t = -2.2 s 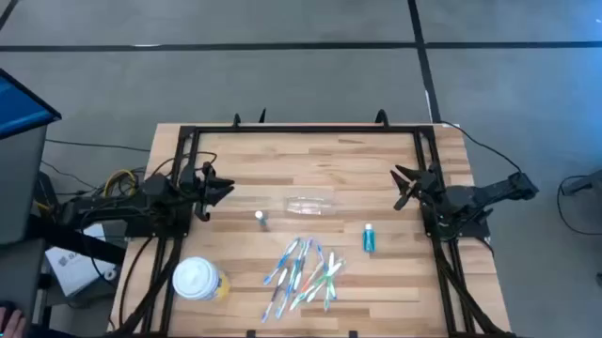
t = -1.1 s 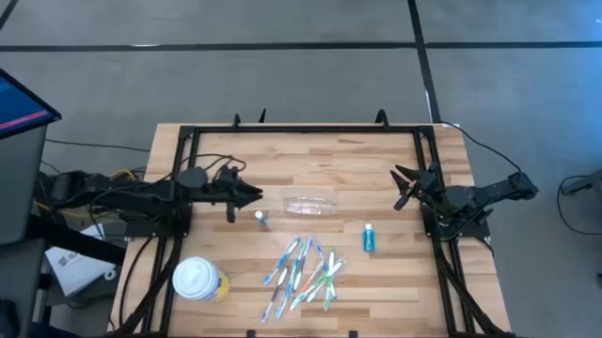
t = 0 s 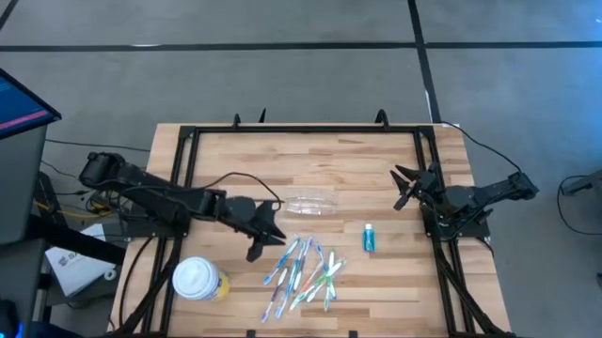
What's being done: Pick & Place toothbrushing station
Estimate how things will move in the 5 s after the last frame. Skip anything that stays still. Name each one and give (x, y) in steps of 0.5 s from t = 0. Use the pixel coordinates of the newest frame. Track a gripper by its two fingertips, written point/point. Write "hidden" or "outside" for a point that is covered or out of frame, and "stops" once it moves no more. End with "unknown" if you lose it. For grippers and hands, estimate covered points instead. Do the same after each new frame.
blue and white toothbrush: (282, 260) (282, 260) (282, 260) (282, 260) (282, 260) (282, 260) (282, 260) (282, 260) (283, 261) (283, 260) (286, 248)
robot's left gripper: (286, 238)/(285, 243) (285, 251)/(285, 255) (280, 263)/(281, 268) (274, 268)/(275, 272) (270, 276)/(271, 281) (270, 274)/(272, 280) (269, 268)/(271, 275) (269, 273)/(271, 279) (270, 275)/(270, 276) (271, 275)/(271, 275) (275, 263)/(275, 263)

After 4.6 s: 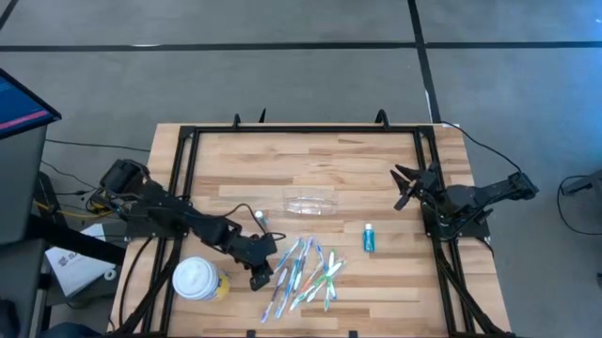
blue and white toothbrush: (283, 259) (287, 245) (293, 227) (300, 209) (305, 194) (305, 191) (305, 191) (304, 191) (303, 194) (302, 195) (313, 187)
robot's left gripper: (272, 273)/(272, 273) (276, 258)/(276, 258) (287, 231)/(287, 231) (291, 220)/(291, 220) (295, 206)/(295, 206) (296, 205)/(296, 205) (296, 206)/(296, 206) (296, 206)/(296, 206) (297, 204)/(297, 205) (291, 185)/(290, 189) (285, 194)/(284, 196)
robot's right gripper: (391, 170)/(395, 165) (388, 174)/(392, 169) (384, 179)/(387, 173) (355, 187)/(358, 180) (329, 191)/(332, 185) (314, 199)/(316, 190) (302, 202)/(303, 194) (299, 198)/(300, 194) (300, 197)/(300, 197) (300, 198)/(300, 197) (311, 187)/(311, 186)

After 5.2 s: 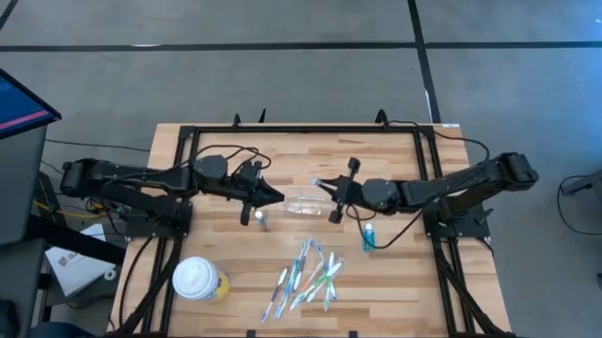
blue and white toothbrush: (317, 183) (324, 182) (332, 182) (331, 185) (328, 189) (326, 190) (324, 188) stops
robot's left gripper: (285, 197)/(284, 199) (284, 206)/(283, 208) (282, 212)/(282, 215) (282, 213)/(281, 215) (282, 213)/(281, 215) (282, 213)/(281, 215) (282, 214)/(281, 216) (281, 215)/(281, 217) (280, 252)/(279, 253) (290, 271)/(288, 274) (300, 275)/(295, 283)
robot's right gripper: (317, 183)/(317, 182) (327, 179)/(327, 178) (331, 180)/(332, 179) (326, 186)/(326, 185) (324, 189)/(324, 187) (323, 191)/(326, 186) (324, 192)/(328, 183) (331, 191)/(334, 184) stops

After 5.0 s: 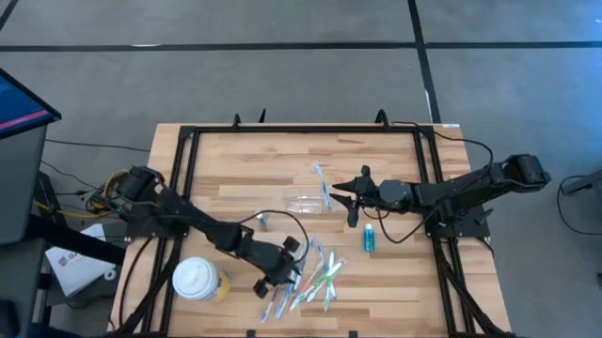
blue and white toothbrush: (289, 289) (289, 289) (289, 289) (289, 290) (292, 290) (302, 292) (312, 280) (318, 258) (309, 223) (303, 201) (306, 200)
green and white toothbrush: (325, 280) (325, 280) (325, 280) (325, 280) (329, 278) (347, 271) (354, 269) stops
robot's left gripper: (300, 275)/(295, 283) (296, 270)/(290, 277) (295, 271)/(289, 278) (294, 271)/(288, 277) (295, 274)/(289, 279) (294, 276)/(293, 277) (300, 269)/(300, 269) (307, 249)/(306, 250) (297, 224)/(297, 225) (296, 206)/(296, 207) (303, 207)/(303, 207)

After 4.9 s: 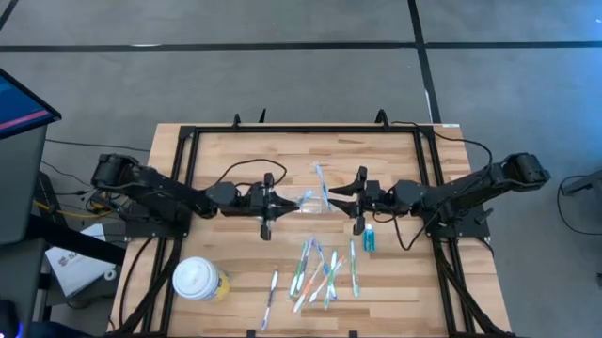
blue and white toothbrush: (303, 200) (317, 201) (330, 203) (330, 202) (330, 202) (328, 202) (321, 200) (308, 201) (300, 203) stops
robot's left gripper: (300, 206)/(300, 207) (317, 207)/(317, 207) (323, 210)/(323, 211) (323, 210)/(323, 212) (323, 209)/(323, 212) (323, 208)/(323, 212) (300, 193)/(300, 204) (299, 194)/(299, 205) (299, 195)/(299, 205) (299, 190)/(299, 199) (308, 192)/(308, 202)
robot's right gripper: (328, 199)/(329, 191) (329, 206)/(329, 197) (329, 205)/(329, 198) (329, 202)/(329, 202) (329, 202)/(329, 202) (329, 202)/(329, 202) (327, 201)/(327, 201) (306, 202)/(306, 202) (302, 201)/(302, 201) stops

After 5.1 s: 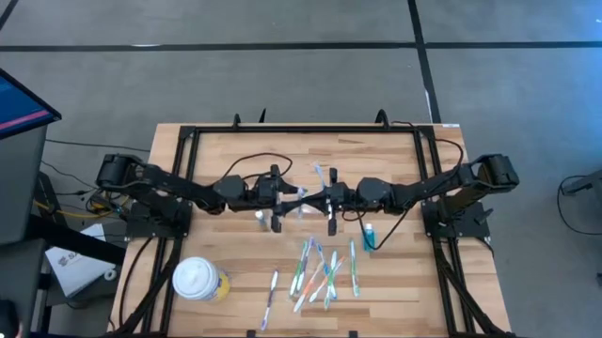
blue and white toothbrush: (300, 202) (299, 202) (293, 196) (286, 184) (289, 183) (292, 187) (293, 188) (292, 186) (291, 185) (288, 187) (285, 188)
robot's left gripper: (307, 191)/(308, 199) (307, 195)/(307, 196) (297, 189)/(298, 189) (292, 175)/(292, 176) (295, 176)/(296, 176) (298, 179)/(298, 180) (298, 179)/(299, 182) (297, 177)/(299, 181) (293, 168)/(298, 178) (283, 168)/(288, 178) (275, 177)/(277, 189)
robot's right gripper: (301, 200)/(301, 200) (302, 200)/(302, 200) (304, 195)/(305, 188) (308, 196)/(309, 187) (311, 202)/(312, 193) stops

